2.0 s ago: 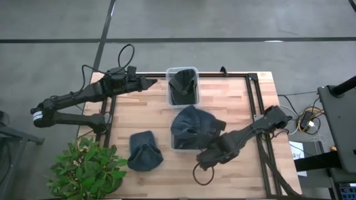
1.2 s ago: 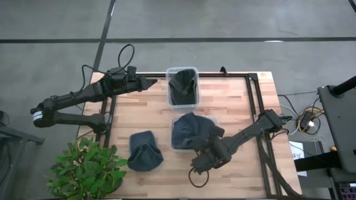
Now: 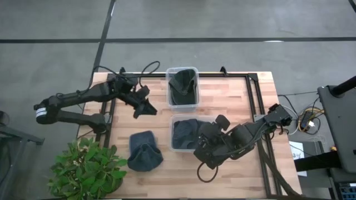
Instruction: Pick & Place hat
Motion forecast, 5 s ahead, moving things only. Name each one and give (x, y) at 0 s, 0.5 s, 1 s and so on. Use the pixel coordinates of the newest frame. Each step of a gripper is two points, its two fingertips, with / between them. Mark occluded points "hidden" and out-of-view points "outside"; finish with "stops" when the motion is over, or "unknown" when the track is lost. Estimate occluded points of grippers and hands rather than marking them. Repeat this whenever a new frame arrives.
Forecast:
blue cap: (145, 152) (145, 152) (145, 152) (145, 152) (146, 152) (150, 153) (149, 152) (148, 149) (159, 132) (173, 90) (162, 43)
robot's left gripper: (156, 111)/(156, 113) (153, 122)/(152, 125) (152, 130)/(150, 133) (152, 131)/(150, 136) (152, 134)/(149, 139) (150, 136)/(149, 137) (145, 133)/(145, 133) (140, 131)/(140, 131) (146, 115)/(146, 115) (152, 83)/(152, 84) (139, 51)/(139, 51)
robot's right gripper: (197, 137)/(202, 130) (196, 137)/(201, 130) (196, 138)/(202, 131) (196, 139)/(202, 132) (196, 138)/(202, 132) (196, 138)/(202, 131) (196, 136)/(201, 129) (195, 132)/(201, 126) (193, 123)/(198, 117) (195, 109)/(200, 102) (195, 100)/(201, 93)

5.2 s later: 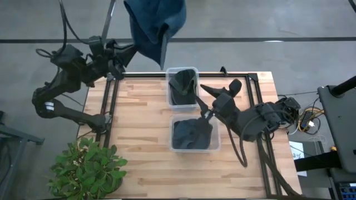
blue cap: (155, 23) (165, 23) (174, 23) (177, 24) (177, 25) (180, 34) (195, 73) (192, 114) (192, 130) stops
robot's left gripper: (139, 44)/(139, 44) (152, 43)/(152, 43) (159, 43)/(159, 43) (162, 44)/(162, 44) (162, 48)/(162, 51) (159, 62)/(161, 67) (145, 62)/(146, 67) (139, 59)/(140, 64) stops
robot's right gripper: (194, 94)/(200, 87) (181, 79)/(190, 69) (178, 68)/(188, 59) (184, 61)/(186, 58) (186, 60)/(186, 59) (210, 51)/(210, 51) (220, 87)/(220, 86) (211, 116)/(211, 116) (207, 126)/(207, 126) (207, 129)/(207, 129) (206, 131)/(208, 129)

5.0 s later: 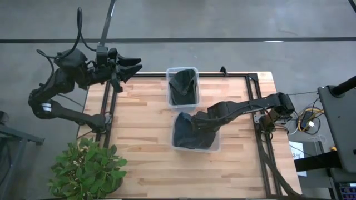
robot's left gripper: (141, 60)/(142, 64) (146, 64)/(148, 69) (154, 73)/(155, 76) (164, 86)/(164, 86) (171, 102)/(171, 102) (165, 105)/(165, 105) (153, 108)/(153, 108) (147, 114)/(147, 114) (144, 118)/(144, 118) (143, 120)/(143, 120) (143, 125)/(143, 125)
robot's right gripper: (206, 131)/(208, 129) (200, 132)/(203, 124) (205, 124)/(205, 123) (214, 114)/(214, 114) (220, 110)/(220, 110) (219, 114)/(219, 114) (224, 115)/(224, 115) (223, 118)/(223, 118) (224, 121)/(224, 121) stops

